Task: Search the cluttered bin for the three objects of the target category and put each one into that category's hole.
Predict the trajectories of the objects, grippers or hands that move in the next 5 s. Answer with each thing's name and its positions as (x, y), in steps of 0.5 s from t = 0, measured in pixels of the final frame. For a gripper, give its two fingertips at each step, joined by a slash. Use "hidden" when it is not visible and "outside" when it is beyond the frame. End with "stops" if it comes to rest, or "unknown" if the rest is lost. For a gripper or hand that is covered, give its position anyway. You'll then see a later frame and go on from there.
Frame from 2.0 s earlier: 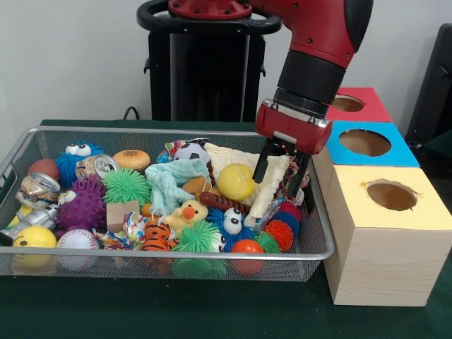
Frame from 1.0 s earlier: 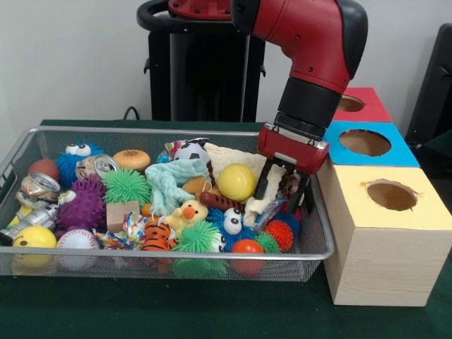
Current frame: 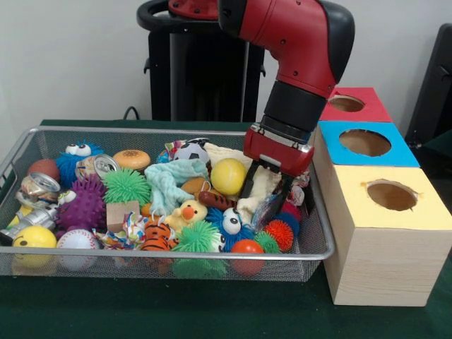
crushed clear plastic bottle: (266, 213) (258, 212) (255, 211) (249, 201) (236, 180) (227, 163) (218, 158) (185, 152) (151, 147) (167, 145) (200, 146)
cream knitted cloth: (244, 178) (244, 177) (244, 177) (241, 172) (230, 166) (219, 157) (211, 152) (189, 147) (158, 145) (164, 147) (169, 147)
yellow tennis ball: (229, 177) (229, 177) (229, 177) (223, 174) (211, 167) (202, 163) hidden hidden (121, 162) (132, 162) (136, 162)
gripper: (263, 207)/(240, 196) (249, 199)/(243, 196) (250, 198)/(246, 196) (242, 186)/(239, 184) (221, 156)/(218, 154) (214, 144)/(211, 142) (204, 142)/(200, 141) (165, 139)/(162, 138) (126, 142)/(122, 142) (155, 157)/(151, 157) (197, 162)/(173, 165)

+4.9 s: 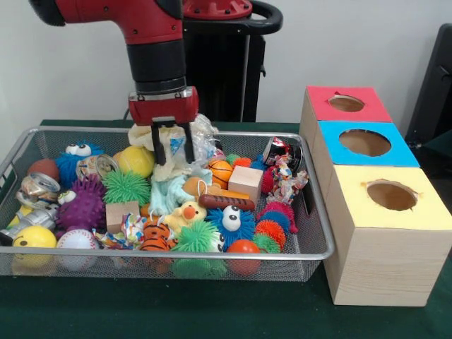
crushed clear plastic bottle: (196, 141) (214, 161) (214, 161) (216, 161) (219, 160) (225, 157) (232, 152) (236, 151) (235, 149) (231, 151) (235, 149)
cream knitted cloth: (168, 148) (171, 146) (171, 146) (172, 146) (173, 145) stops
gripper: (178, 161)/(169, 162) (202, 163)/(177, 166) (202, 163)/(178, 166) (208, 163)/(184, 166) (224, 161)/(200, 165) (235, 162)/(210, 166) (252, 163)/(228, 167) (269, 162)/(246, 167) (262, 162)/(240, 166) (248, 162)/(226, 166) (248, 161)/(225, 165)

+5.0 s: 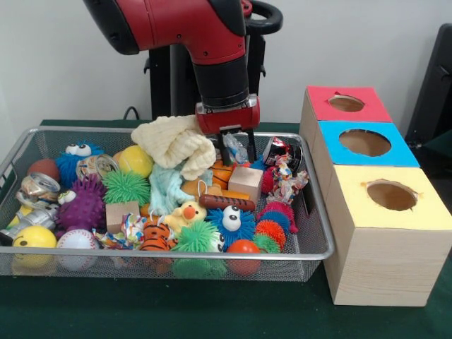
crushed clear plastic bottle: (236, 149) (246, 145) (246, 139) (237, 102) (252, 81) (279, 75) (286, 74) (284, 78) (291, 86) (296, 92) (303, 97)
gripper: (249, 161)/(230, 164) (253, 160)/(251, 160) (251, 155)/(249, 156) (237, 121)/(234, 121) (246, 100)/(243, 100) (275, 94)/(272, 94) (285, 93)/(282, 93) (280, 96)/(277, 95) (287, 103)/(284, 103) (292, 108)/(289, 107) (298, 115)/(295, 115)

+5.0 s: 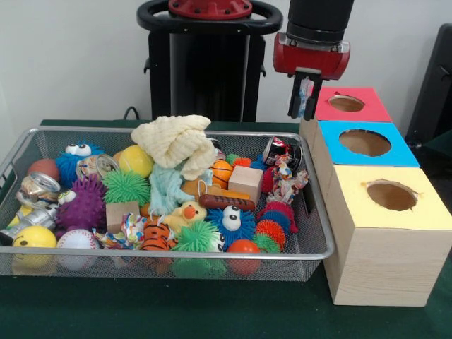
crushed clear plastic bottle: (303, 97) (315, 102) (324, 106) (337, 109) (347, 112) (353, 115) (358, 119) (364, 125) (364, 129) hidden hidden
gripper: (297, 114)/(294, 114) (308, 118)/(305, 118) (318, 121)/(315, 121) (336, 126)/(333, 126) (343, 128)/(340, 127) (348, 130)/(345, 129) (353, 133)/(350, 133) (360, 139)/(357, 138) (360, 143)/(357, 143) (372, 148)/(347, 141) (375, 150)/(347, 142)

